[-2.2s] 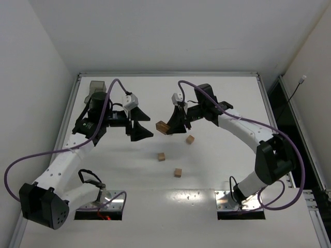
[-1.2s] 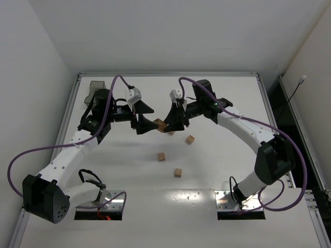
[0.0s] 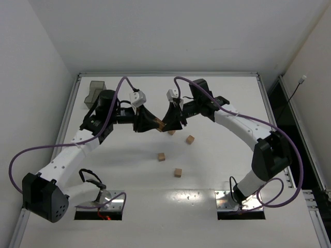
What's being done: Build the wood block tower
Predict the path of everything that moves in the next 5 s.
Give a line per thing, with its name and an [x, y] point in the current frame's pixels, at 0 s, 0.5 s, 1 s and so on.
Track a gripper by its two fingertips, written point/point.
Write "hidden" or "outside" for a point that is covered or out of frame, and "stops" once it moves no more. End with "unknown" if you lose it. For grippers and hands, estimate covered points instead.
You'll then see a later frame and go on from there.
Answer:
long wooden block: [159, 125] [161, 120] [167, 119] hidden hidden hidden hidden hidden hidden hidden [172, 125]
robot's left gripper: [158, 122]/[159, 125] [157, 111]/[159, 115] [169, 115]/[172, 118] [173, 120]/[177, 123] [175, 119]/[178, 121] [175, 119]/[178, 121] [173, 118]/[176, 120] [173, 118]/[176, 120] [173, 119]/[177, 121] [173, 120]/[177, 122] [171, 121]/[174, 122]
robot's right gripper: [162, 130]/[161, 126] [190, 126]/[191, 121] [210, 127]/[213, 123] [211, 124]/[217, 120] stops

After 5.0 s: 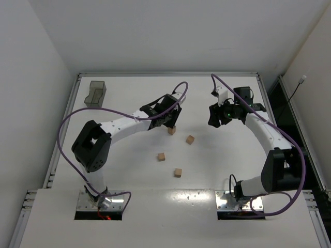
robot's left gripper: [171, 121]/[174, 122] [171, 121]/[174, 123] [171, 121]/[174, 123] [172, 122]/[175, 124] [172, 122]/[175, 124] [172, 122]/[176, 124] [171, 121]/[178, 125] [169, 120]/[181, 126] [166, 113]/[179, 120] [130, 98]/[147, 100] [126, 99]/[144, 101]
robot's right gripper: [209, 123]/[215, 119] [209, 123]/[215, 119] [209, 123]/[215, 119] [209, 123]/[215, 119] [209, 123]/[215, 119] [209, 123]/[214, 119] [209, 123]/[214, 119] [208, 124]/[214, 120] [208, 129]/[213, 123] [194, 145]/[197, 136] [189, 140]/[194, 132]

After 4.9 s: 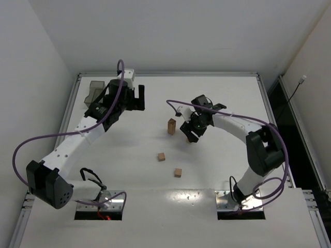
small wooden cube: [190, 139] [190, 139] [190, 139] hidden [189, 110] [177, 116] [173, 118] stops
robot's left gripper: [126, 99]/[144, 101] [127, 99]/[144, 102] [127, 101]/[145, 103] [128, 101]/[145, 103] [123, 101]/[141, 102] [121, 101]/[139, 102] [108, 99]/[126, 98] stops
robot's right gripper: [190, 141]/[195, 133] [189, 141]/[194, 135] [190, 140]/[193, 137] [194, 137]/[196, 135] [188, 113]/[191, 111] [177, 118]/[179, 115] [173, 120]/[175, 117] stops

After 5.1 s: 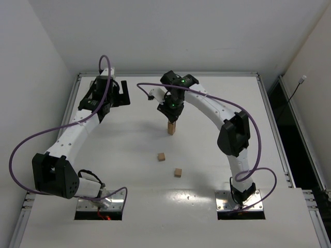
robot's left gripper: [110, 100]/[128, 98] [111, 100]/[128, 99] [109, 102]/[126, 100] [131, 121]/[143, 131] [150, 150]/[155, 165] [158, 153]/[161, 167] [160, 152]/[163, 165] [163, 147]/[166, 158] [163, 150]/[165, 160] [163, 153]/[164, 160] [164, 154]/[164, 157]
robot's right gripper: [172, 121]/[173, 118] [171, 123]/[174, 116] [172, 116]/[176, 107] [210, 117]/[220, 106] [234, 125]/[247, 118] [235, 125]/[249, 120] [234, 127]/[248, 122] stops

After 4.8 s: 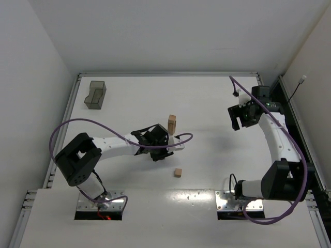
small wooden cube: [161, 157] hidden hidden [169, 108] [168, 114] [170, 114] [171, 115] [171, 116] hidden [171, 117] [171, 117]
robot's left gripper: [163, 155]/[163, 159] [172, 135]/[174, 138] [176, 104]/[179, 107] [168, 107]/[171, 109] [168, 114]/[170, 116] [170, 114]/[173, 116] [172, 114]/[174, 117] [172, 115]/[175, 119] [170, 113]/[179, 120] [143, 96]/[161, 105] [105, 107]/[125, 107]
robot's right gripper: [234, 127]/[247, 122] [232, 126]/[244, 122] [229, 125]/[241, 121] [229, 125]/[240, 121] [227, 126]/[239, 122] [227, 127]/[240, 122] [226, 127]/[240, 122] [226, 127]/[240, 122] [226, 127]/[240, 122] [218, 135]/[228, 126] [189, 171]/[186, 158]

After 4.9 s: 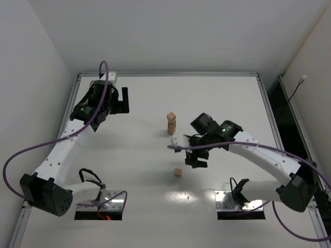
small wooden cube: [178, 173] hidden hidden hidden hidden [162, 119] [172, 95] [186, 102] [190, 111] [187, 112] [180, 110]
robot's left gripper: [107, 105]/[127, 105] [99, 106]/[119, 104] [100, 108]/[120, 106] [101, 107]/[121, 106] [103, 109]/[123, 108] [115, 125]/[132, 126] [118, 126]/[135, 127] [120, 125]/[137, 127] [119, 123]/[137, 126] [120, 124]/[138, 126] [122, 123]/[139, 125]
robot's right gripper: [192, 167]/[190, 154] [181, 174]/[180, 165] [176, 175]/[175, 166] [177, 178]/[177, 171] [177, 176]/[177, 173] [162, 139]/[163, 134] [172, 92]/[174, 89] [185, 98]/[188, 95] [188, 113]/[191, 111] [187, 114]/[189, 111] [179, 113]/[182, 110]

